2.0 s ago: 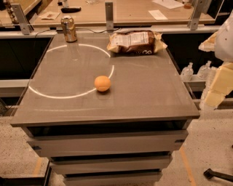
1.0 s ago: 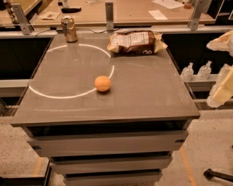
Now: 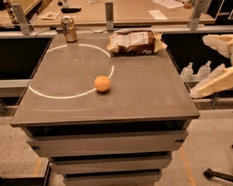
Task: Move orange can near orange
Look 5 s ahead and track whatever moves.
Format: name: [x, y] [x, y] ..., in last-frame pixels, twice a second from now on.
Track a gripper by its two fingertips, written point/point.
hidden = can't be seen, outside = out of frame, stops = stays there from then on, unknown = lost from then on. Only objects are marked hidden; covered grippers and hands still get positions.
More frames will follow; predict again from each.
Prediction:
robot gripper: [192, 93]/[205, 39] [174, 80]/[195, 37] [155, 70]/[179, 32] [129, 57]/[157, 25] [105, 46]/[137, 17] [91, 42]/[122, 13] [80, 40]/[108, 11] [79, 41]/[105, 13] [78, 42]/[102, 16] [76, 42]/[98, 18] [69, 35]/[91, 15]

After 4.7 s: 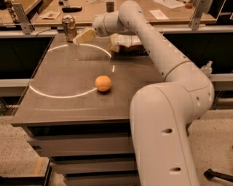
orange soda can: [69, 29] [69, 29] [69, 29] [69, 29] [69, 29] [69, 29] [69, 29] [66, 30] [63, 29] [62, 29] [63, 32]
robot gripper: [74, 41]/[96, 17] [67, 33]/[89, 14] [61, 30]/[83, 13] [55, 29]/[77, 15] [53, 29]/[72, 16] [52, 29]/[69, 16] [50, 28]/[66, 17] [50, 27]/[62, 18] [52, 25]/[60, 19] [52, 25]/[60, 19] [53, 28]/[60, 22]

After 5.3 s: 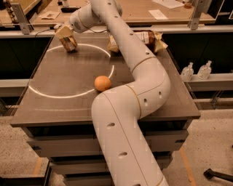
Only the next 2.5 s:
orange soda can: [66, 37] [76, 37] [85, 34] [93, 33] [99, 39] [99, 53]
robot gripper: [56, 35]/[63, 28] [66, 35]/[73, 27] [76, 31]/[82, 24] [84, 29]/[91, 22] [90, 35]/[96, 28] [90, 49]/[97, 42]

